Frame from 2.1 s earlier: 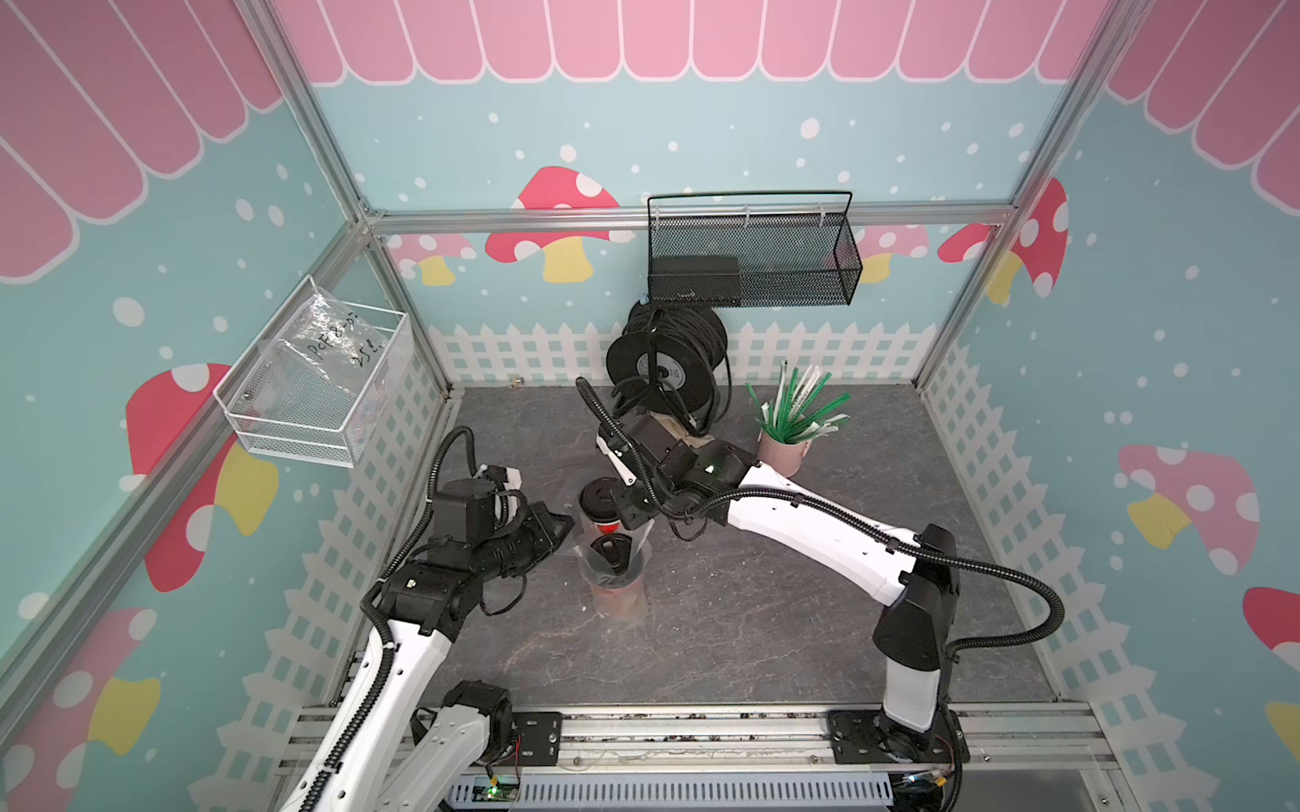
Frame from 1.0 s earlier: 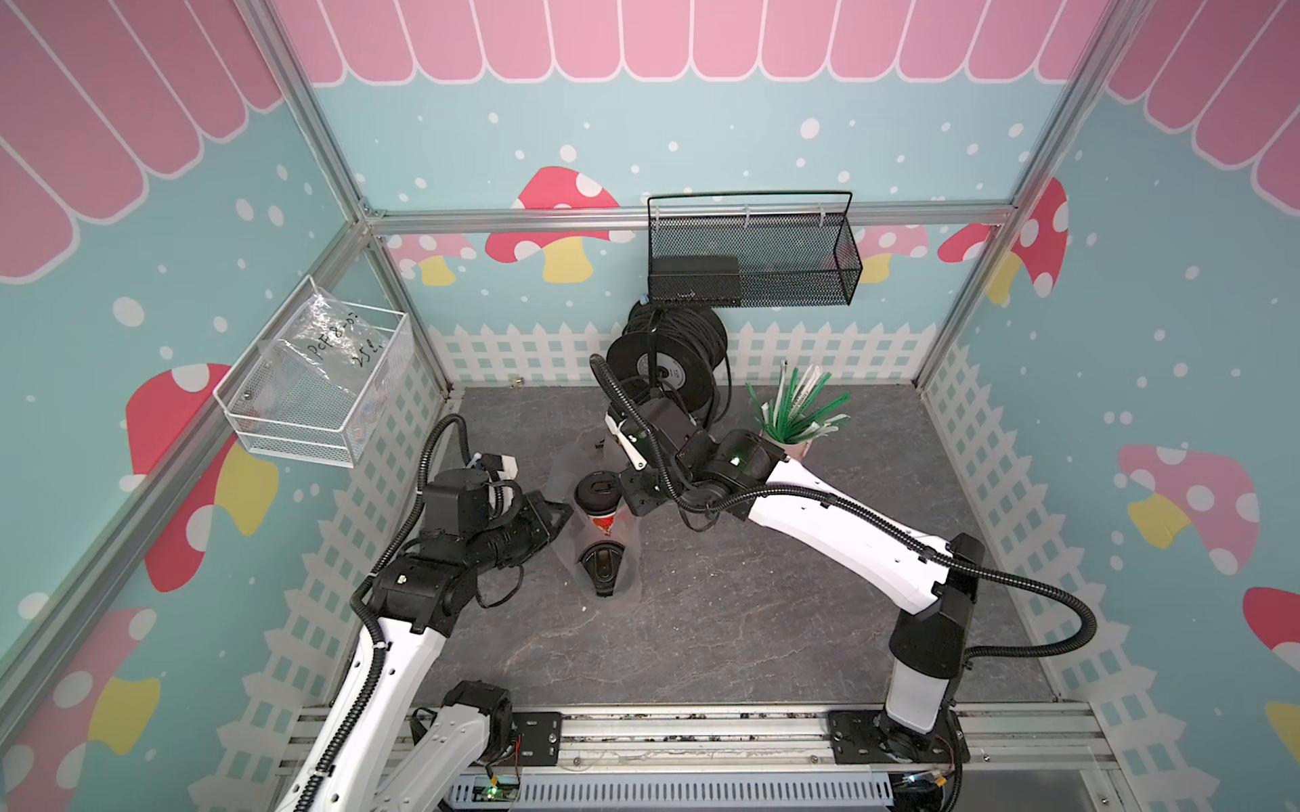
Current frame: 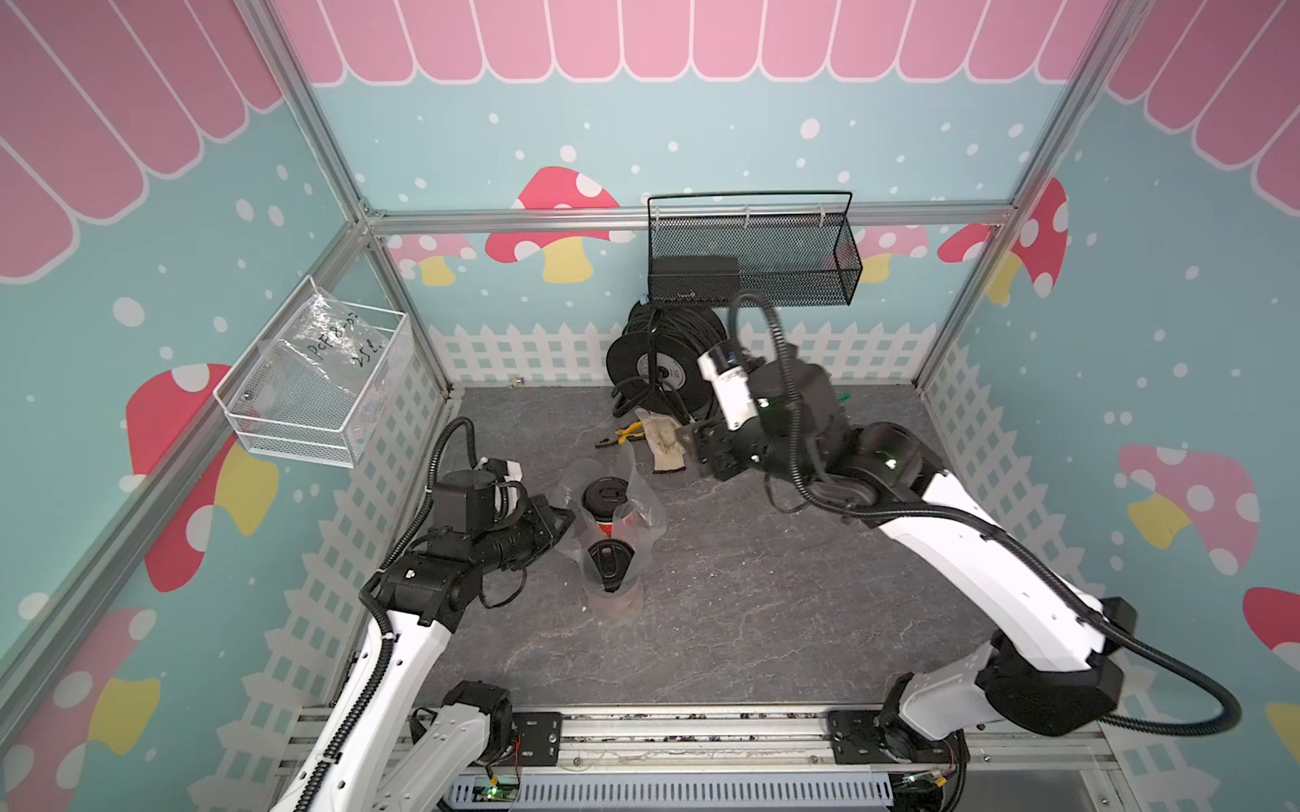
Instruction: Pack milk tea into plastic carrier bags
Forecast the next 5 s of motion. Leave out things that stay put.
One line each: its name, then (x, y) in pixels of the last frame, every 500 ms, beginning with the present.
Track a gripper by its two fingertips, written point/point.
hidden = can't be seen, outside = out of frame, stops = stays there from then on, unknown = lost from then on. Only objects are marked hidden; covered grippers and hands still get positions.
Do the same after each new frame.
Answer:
robot's right gripper: (680, 432)/(721, 414) (768, 463)/(804, 452) (784, 439)/(808, 431) (775, 432)/(794, 424) (770, 430)/(786, 422) (775, 428)/(779, 426) (789, 400)/(790, 399) (788, 399)/(789, 399) (770, 410)/(781, 406) (769, 407)/(780, 403) (789, 387)/(789, 387)

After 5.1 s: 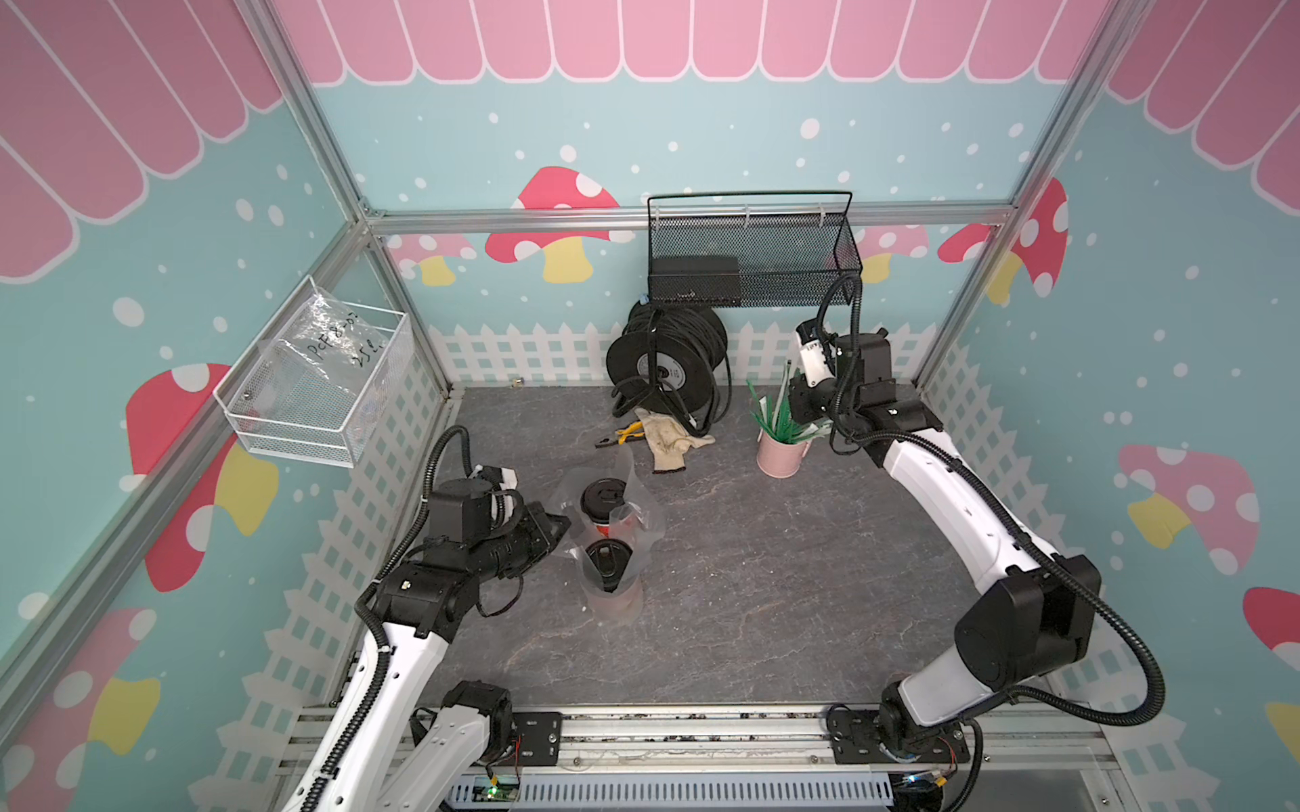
green wrapped straw: (788, 412) (780, 367) (655, 472) (630, 510) (622, 530) (622, 531) (622, 526) (616, 536) (617, 549) (619, 565) (615, 575)
robot's right gripper: (793, 382)/(794, 381) (801, 340)/(802, 339) (652, 445)/(653, 444) (636, 473)/(637, 472) (623, 490)/(624, 489) (625, 489)/(626, 488) (622, 488)/(623, 487) (614, 502)/(615, 501) (608, 515)/(609, 514) (609, 546)/(613, 523) (619, 547)/(621, 535)

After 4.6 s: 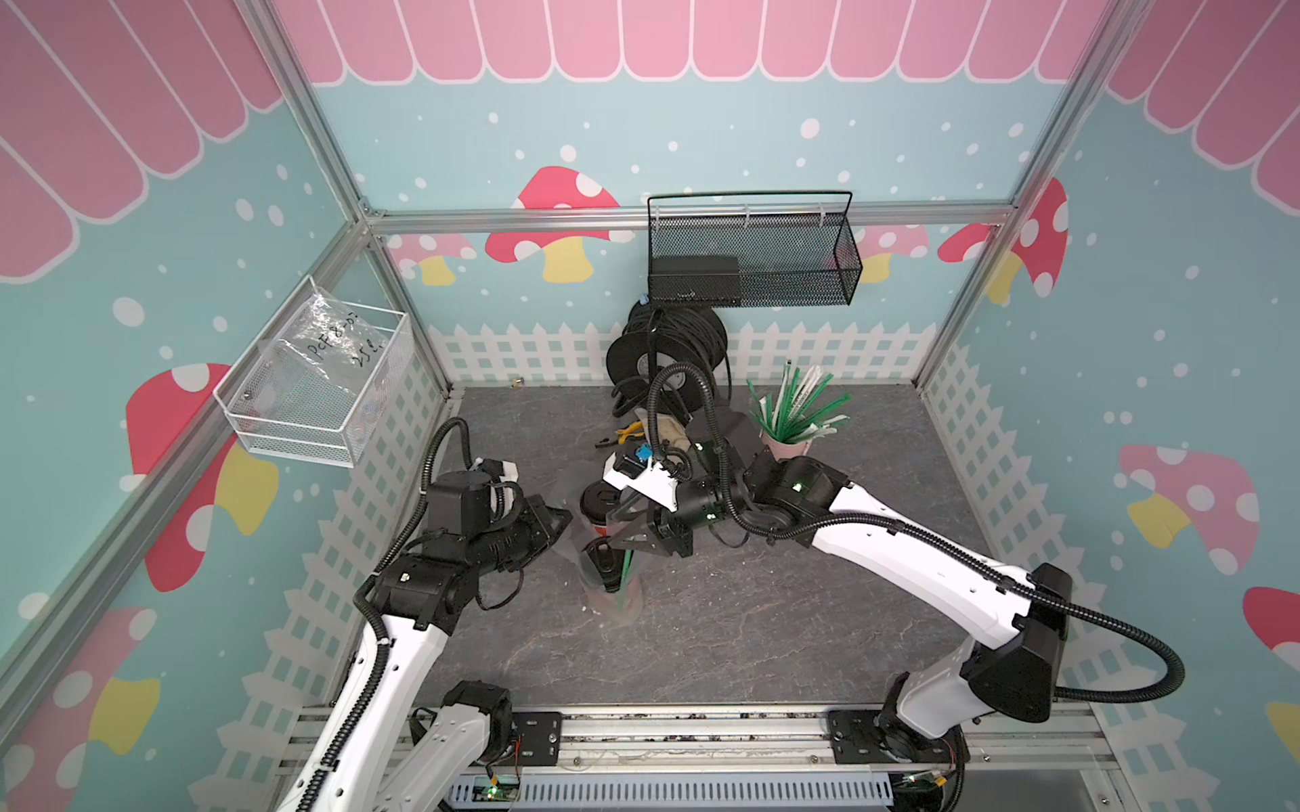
green wrapped straw: (786, 416) (786, 416) hidden (786, 422) (786, 422) (786, 418) (773, 399) (741, 365) (659, 425) (609, 460) (609, 460)
robot's left gripper: (570, 516)/(570, 516) (570, 516)/(570, 516) (570, 516)/(570, 516) (571, 516)/(571, 516) (569, 518)/(573, 515) (568, 514)/(577, 507) (569, 508)/(578, 501) (568, 496)/(577, 489) stops
robot's right gripper: (610, 543)/(613, 520) (620, 552)/(623, 538) (735, 416)/(754, 409) (761, 411)/(781, 407) (763, 400)/(774, 398) (772, 390)/(772, 390) (799, 345)/(800, 344) (773, 336)/(774, 335) (643, 404)/(644, 404) (621, 425)/(621, 424) (612, 432)/(613, 431)

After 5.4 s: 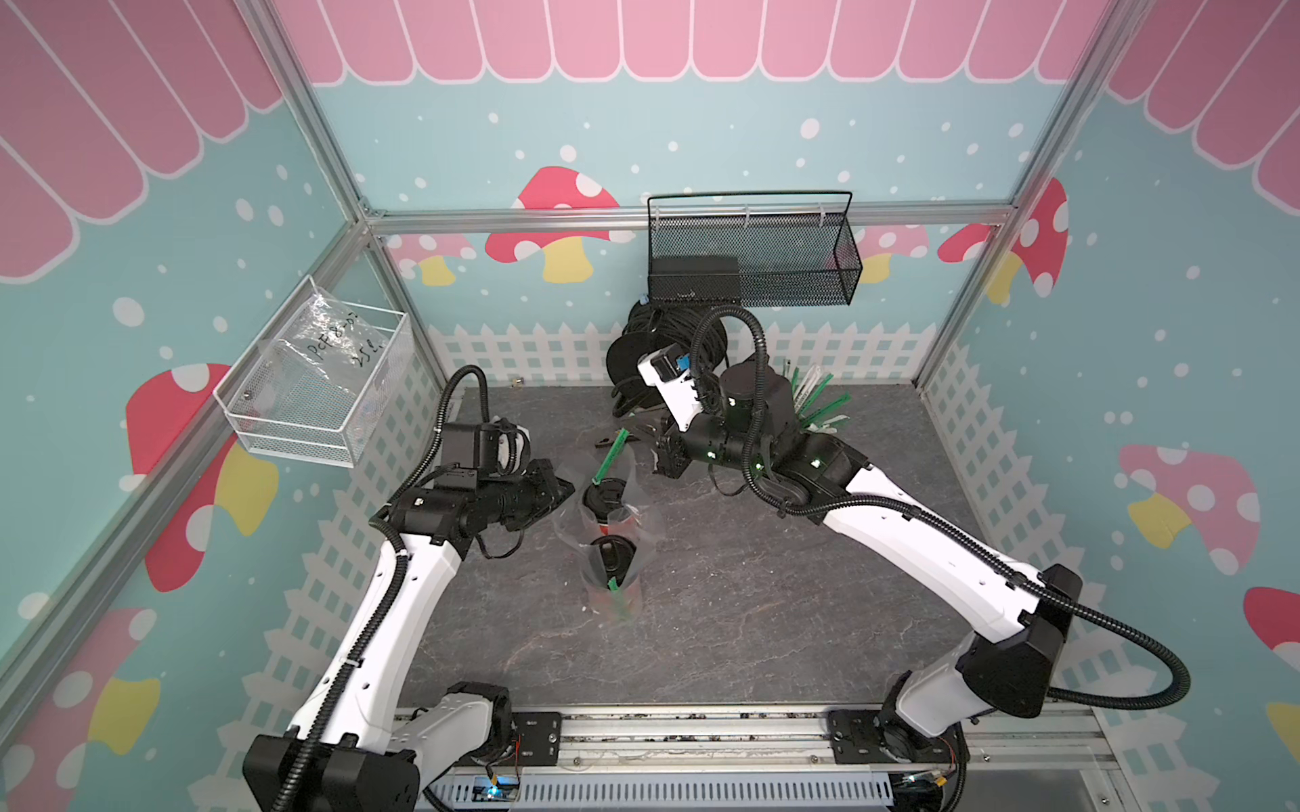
green wrapped straw: (609, 459) (607, 455) (597, 457) (595, 459) (596, 457) (592, 458) (589, 462) (589, 463) (589, 461) (581, 469) (595, 460)
robot's right gripper: (624, 422)/(625, 421) (626, 418)/(627, 417) (614, 424)/(615, 423) (607, 428)/(608, 427) (611, 422)/(612, 422) (609, 424)/(610, 424) (597, 437)/(598, 436) (597, 433)/(598, 433) (596, 430)/(597, 429) (591, 426)/(592, 425) (608, 415)/(609, 414)

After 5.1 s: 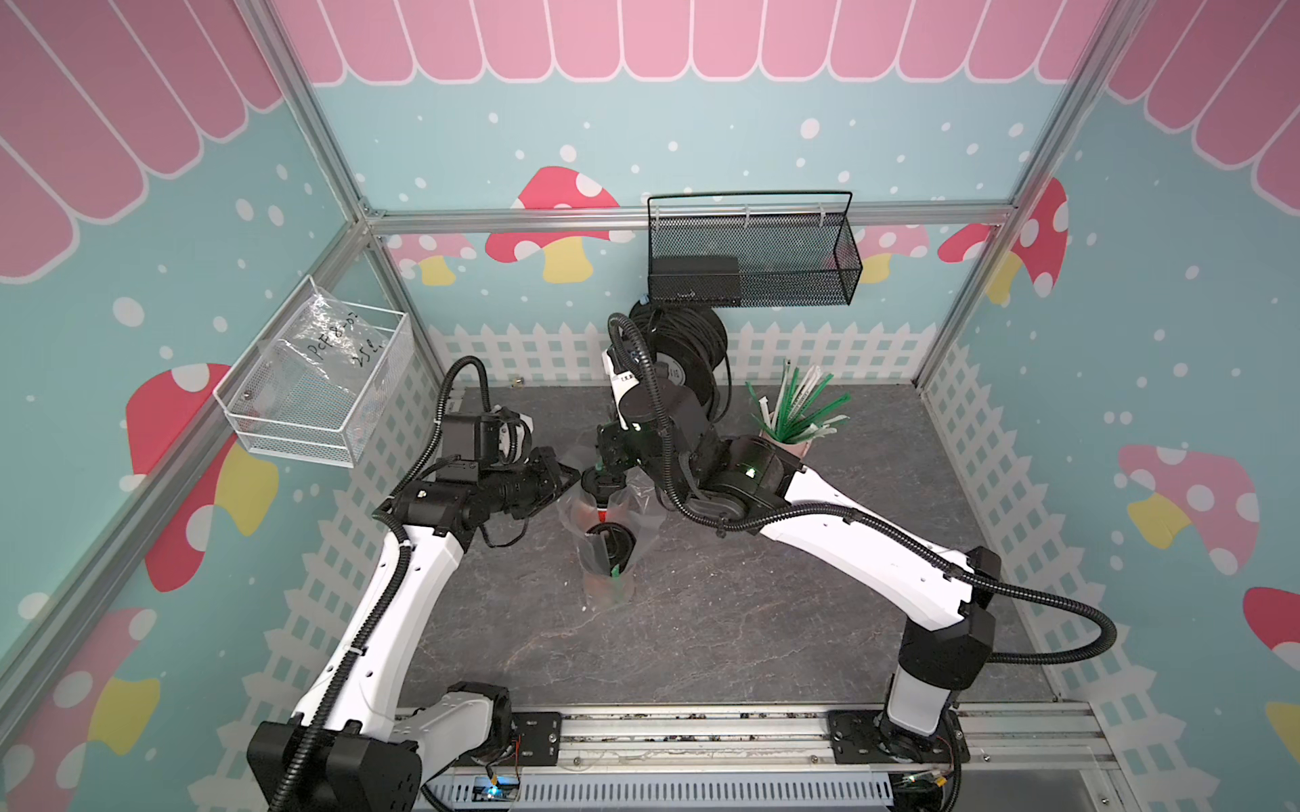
robot's right gripper: (609, 408)/(610, 407) (599, 408)/(601, 407) (589, 417)/(591, 416) (579, 439)/(580, 438) (574, 445)/(576, 444) (577, 422)/(578, 421) (578, 424)/(579, 424) (581, 425)/(582, 424) (584, 426)/(585, 425) (585, 442)/(586, 441) (597, 438)/(598, 437)

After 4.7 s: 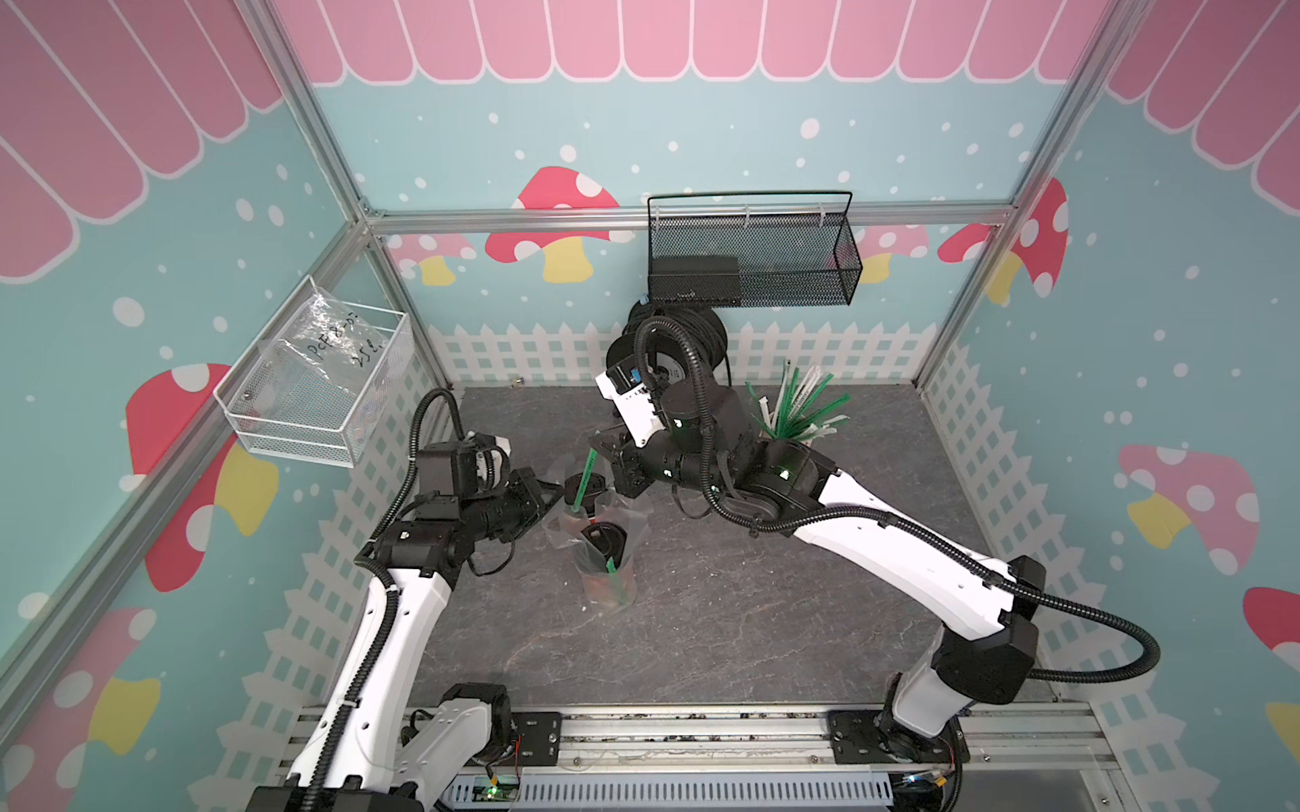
green wrapped straw: (585, 479) (589, 479) (579, 477) (587, 469) (594, 467) (600, 467) (599, 469) (596, 473) (592, 480) (585, 503) (581, 510)
robot's right gripper: (592, 441)/(593, 440) (598, 437)/(599, 436) (594, 436)/(595, 436) (602, 423)/(603, 422) (621, 423)/(622, 423) (627, 415)/(628, 414) (629, 415)/(630, 415) (623, 426)/(623, 425) (611, 430)/(612, 430) (575, 456)/(586, 446) (572, 456)/(573, 455)

